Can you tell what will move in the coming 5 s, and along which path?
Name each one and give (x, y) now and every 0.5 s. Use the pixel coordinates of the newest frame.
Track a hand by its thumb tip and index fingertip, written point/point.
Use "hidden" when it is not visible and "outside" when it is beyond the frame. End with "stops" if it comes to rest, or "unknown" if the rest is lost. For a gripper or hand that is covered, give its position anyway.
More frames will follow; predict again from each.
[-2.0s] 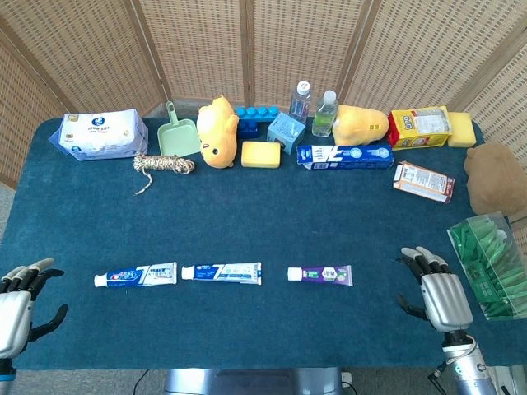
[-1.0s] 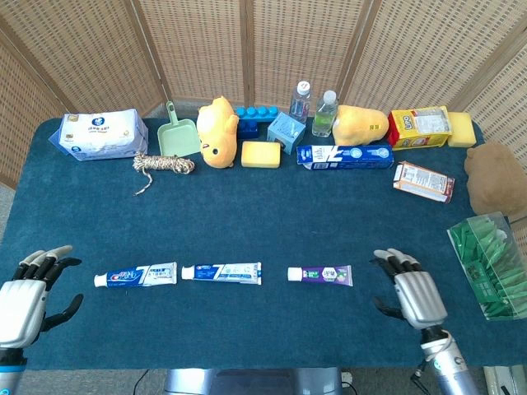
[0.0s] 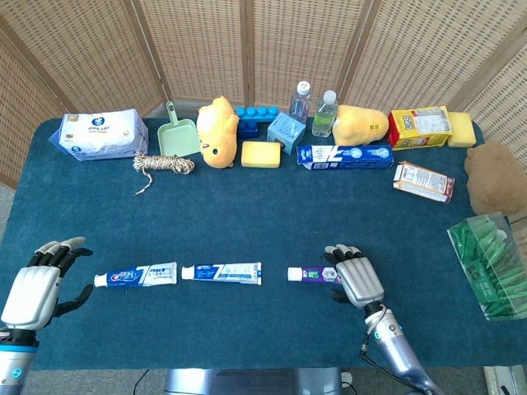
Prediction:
purple toothpaste tube: (320, 275) (320, 274) (319, 270) (319, 271) (317, 271) (316, 268) (319, 266) (314, 269) (304, 276) (306, 272) (304, 270)
left robot hand: (91, 286)/(92, 253) (90, 286)/(90, 254) (87, 286)/(87, 254) (88, 286)/(89, 254) (89, 285)/(89, 253) (96, 282)/(98, 250) (116, 277)/(122, 245) (151, 275)/(161, 245) (183, 277)/(198, 248) (182, 275)/(196, 245) (179, 271)/(192, 240)
right robot hand: (331, 290)/(324, 256) (327, 284)/(319, 251) (328, 279)/(319, 247) (326, 279)/(317, 253) (325, 281)/(315, 253) (323, 282)/(317, 251) (322, 278)/(322, 252) (312, 278)/(317, 256) (303, 286)/(309, 263) (303, 281)/(310, 259) (304, 280)/(307, 257)

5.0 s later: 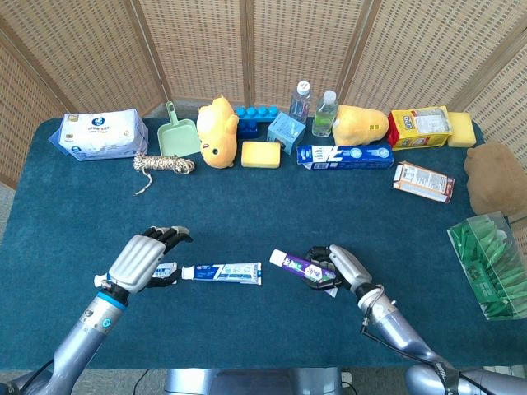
purple toothpaste tube: (304, 270) (300, 275) (289, 285) (282, 292) (276, 295) (275, 297) (276, 295) (280, 292) (286, 290) (291, 285) (293, 283)
left robot hand: (179, 271)/(192, 240) (199, 273)/(218, 244) (221, 276)/(244, 252) (231, 287)/(257, 266) (235, 290)/(258, 271) (237, 289)/(254, 274) (237, 287)/(251, 272) (239, 284)/(251, 269) (238, 283)/(252, 266) (237, 280)/(249, 264) (234, 276)/(249, 258)
right robot hand: (304, 280)/(307, 257) (298, 286)/(302, 262) (288, 296)/(292, 271) (281, 303)/(284, 278) (276, 306)/(279, 281) (274, 307)/(278, 283) (275, 305)/(279, 282) (281, 301)/(284, 280) (287, 297)/(289, 276) (291, 291)/(293, 272) (294, 289)/(296, 271)

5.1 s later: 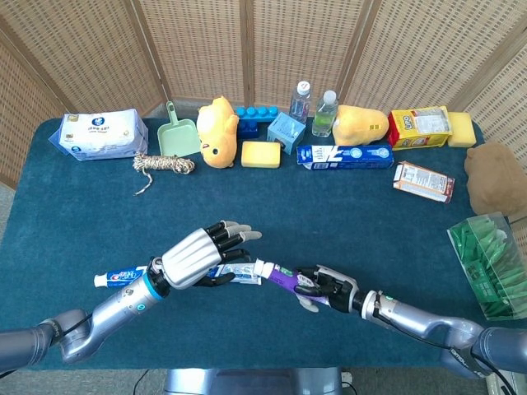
purple toothpaste tube: (293, 282) (291, 285) (291, 283) (294, 279) (296, 274) (305, 265) (324, 248) (349, 237) (355, 259) (351, 296) (350, 296)
left robot hand: (234, 275)/(249, 257) (236, 279)/(255, 258) (233, 281)/(253, 261) (230, 281)/(249, 261) (230, 285)/(248, 265) (206, 270)/(223, 247) (165, 260)/(178, 232) (133, 258)/(141, 226) (123, 260)/(130, 225) (118, 261)/(124, 223) (86, 274)/(88, 235)
right robot hand: (295, 288)/(296, 271) (291, 291)/(291, 273) (291, 288)/(292, 272) (295, 283)/(296, 268) (296, 278)/(300, 264) (304, 270)/(309, 254) (323, 253)/(329, 238) (349, 235)/(353, 225) (365, 229)/(358, 222) (374, 228)/(355, 221) (363, 239)/(364, 216)

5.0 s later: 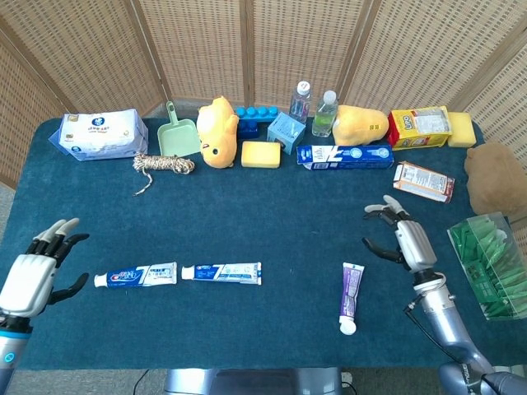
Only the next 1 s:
left robot hand: (86, 274)/(88, 235) (48, 303)/(46, 263) (46, 303)/(42, 262)
right robot hand: (363, 239)/(364, 216) (367, 260)/(380, 225) (375, 269)/(388, 236)

